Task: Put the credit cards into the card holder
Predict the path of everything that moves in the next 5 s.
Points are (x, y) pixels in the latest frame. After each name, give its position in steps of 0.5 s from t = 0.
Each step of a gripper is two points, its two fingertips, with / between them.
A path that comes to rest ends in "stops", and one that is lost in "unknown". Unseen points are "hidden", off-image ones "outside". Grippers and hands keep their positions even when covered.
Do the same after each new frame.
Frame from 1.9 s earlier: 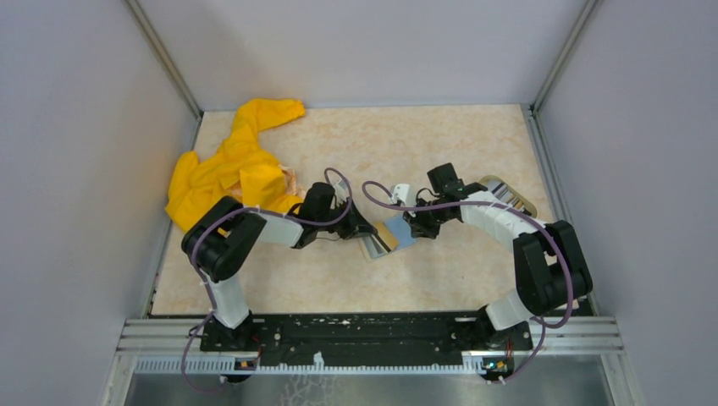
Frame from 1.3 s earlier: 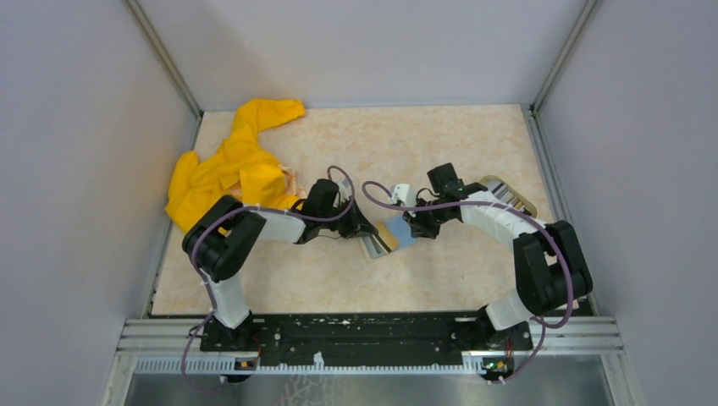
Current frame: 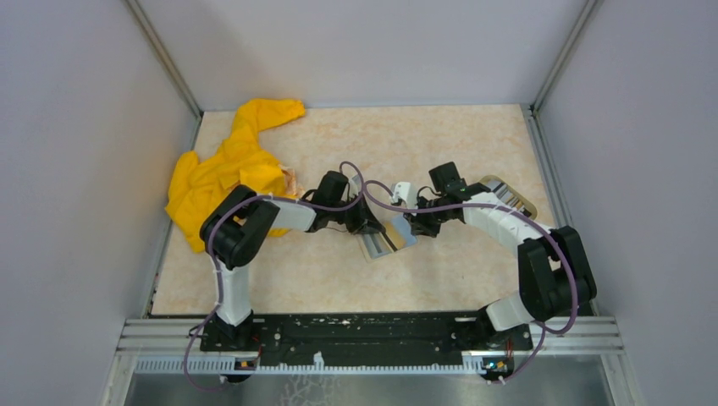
robot's left gripper: (384, 231)/(384, 231) (382, 232)/(382, 232) (382, 232)/(382, 232) (384, 229)/(384, 229) (385, 229)/(386, 228) (385, 229)/(386, 227) (385, 229)/(387, 228) (385, 228)/(387, 226) (384, 227)/(386, 226) (363, 202)/(368, 204) (327, 231)/(343, 235)
robot's right gripper: (412, 233)/(412, 232) (411, 233)/(411, 233) (411, 233)/(411, 233) (411, 233)/(411, 233) (396, 239)/(396, 238) (376, 239)/(376, 239) (379, 234)/(379, 234) (390, 231)/(390, 231) (393, 228)/(393, 226) (395, 239)/(398, 230) (403, 238)/(409, 232)

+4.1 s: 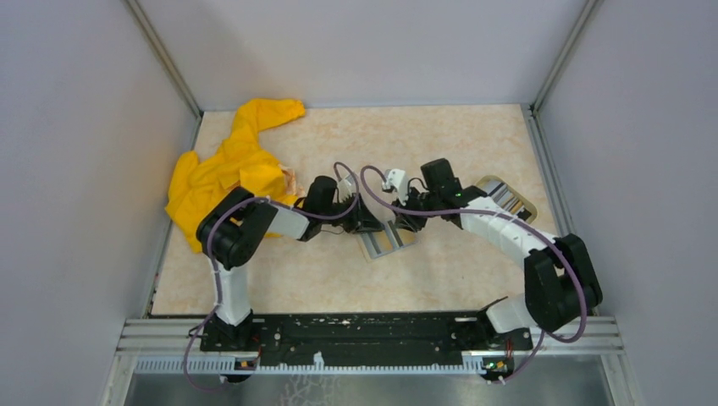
gold card with black stripe: (398, 234) (397, 233) (396, 232) (395, 232) (394, 232) (391, 233) (388, 235) (382, 237) stops
robot's left gripper: (381, 228)/(383, 226) (344, 195)/(358, 203) (330, 238)/(345, 239) (342, 247)/(352, 245) (349, 249)/(357, 247) (353, 245)/(361, 244) (355, 246)/(363, 245) (356, 246)/(364, 244) (357, 244)/(363, 244) (374, 238)/(376, 238) (372, 244)/(373, 244)
robot's right gripper: (394, 226)/(396, 220) (399, 239)/(403, 231) (405, 238)/(411, 232) (406, 238)/(413, 233) (402, 234)/(408, 231) (395, 232)/(399, 230) (390, 230)/(393, 228) (380, 239)/(384, 238) (377, 247)/(381, 246) (389, 236)/(390, 235) (411, 217)/(413, 215)

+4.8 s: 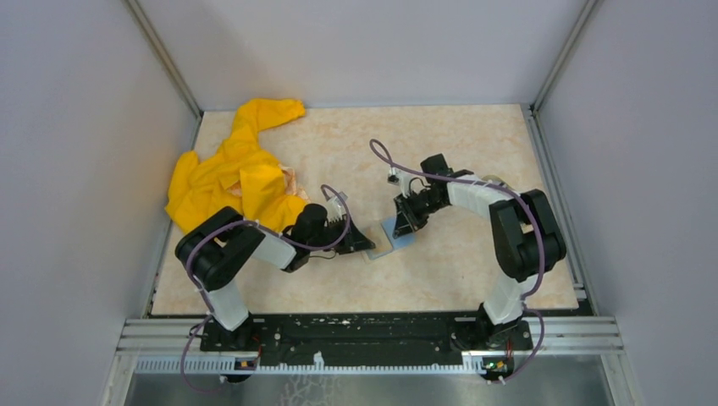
robot's left gripper: (373, 245)/(374, 245) (368, 241)/(369, 241) (351, 218)/(361, 221) (330, 202)/(352, 211) (329, 211)/(351, 219) (330, 211)/(352, 219) (330, 212)/(352, 219) stops
robot's right gripper: (394, 236)/(395, 235) (450, 185)/(461, 177) (493, 194)/(515, 198) (505, 192)/(528, 203) (508, 198)/(525, 218) (504, 192)/(520, 214) (504, 186)/(518, 210) (495, 184)/(505, 205) (491, 184)/(500, 203) (497, 187)/(506, 205) (503, 191)/(510, 208)

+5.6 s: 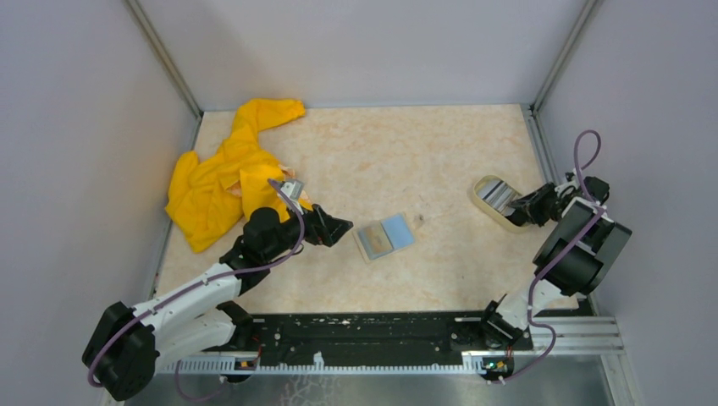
grey card with black stripe: (517, 210) (517, 210) (523, 212) (535, 194) (461, 182) (415, 187) (403, 197) (398, 206) (389, 227) (380, 244) (380, 243)
robot's left gripper: (331, 216)/(351, 222) (331, 216)/(351, 222) (332, 217)/(351, 223) (333, 218)/(352, 224) (348, 224)/(359, 236) (374, 222)/(383, 238) (395, 203)/(400, 213) (402, 210)/(402, 210) (381, 229)/(381, 229) (373, 254)/(373, 254) (374, 252)/(374, 252)
robot's right gripper: (509, 205)/(511, 207) (511, 210)/(512, 211) (516, 221)/(516, 221) (530, 201)/(530, 201) (462, 176)/(462, 176) (414, 201)/(414, 201) (408, 206)/(408, 205) (406, 209)/(406, 208) (416, 214)/(418, 182) (394, 245)/(393, 222) (385, 236)/(385, 227)

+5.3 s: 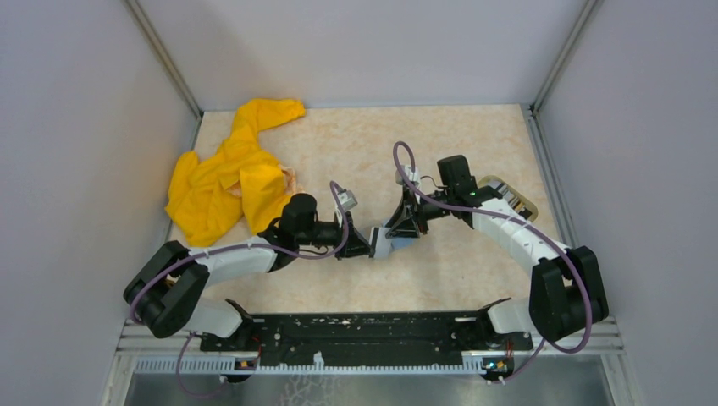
grey card with black stripe: (380, 242) (381, 239) (393, 222) (397, 223) (398, 228) (397, 232) (400, 228) (401, 227) (398, 233) stops
robot's left gripper: (374, 250)/(374, 250) (371, 242)/(374, 247) (339, 253)/(354, 259) (369, 239)/(372, 239) (372, 244)/(374, 245) (362, 246)/(364, 247) (353, 245)/(366, 246) (352, 244)/(368, 242) (359, 238)/(372, 236) (360, 229)/(370, 229) (352, 233)/(361, 234)
robot's right gripper: (385, 235)/(384, 229) (382, 234)/(382, 234) (394, 214)/(394, 214) (402, 221)/(402, 221) (400, 223)/(400, 223) (399, 226)/(399, 226) (406, 220)/(406, 220) (404, 222)/(404, 222) (399, 230)/(399, 230) (401, 234)/(401, 234) (406, 232)/(406, 232)

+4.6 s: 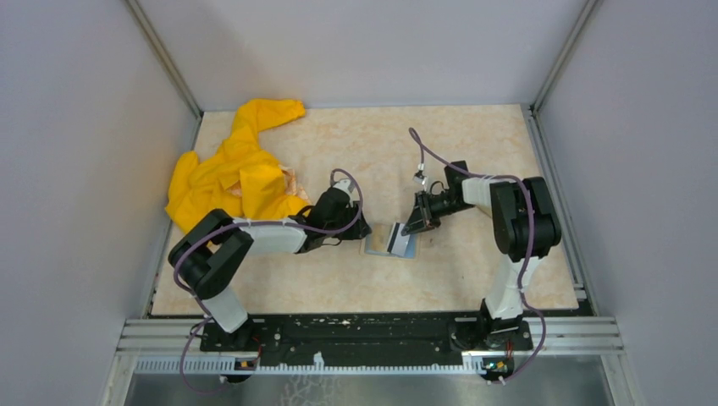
robot's left gripper: (359, 229)/(369, 229) (356, 230)/(364, 231) (371, 238)/(373, 238) (371, 240)/(371, 240) (371, 240)/(371, 240) (371, 240)/(371, 240) (371, 240)/(371, 240) (371, 240)/(371, 240) (371, 240)/(371, 240) (371, 240)/(373, 240) (393, 237)/(395, 238)

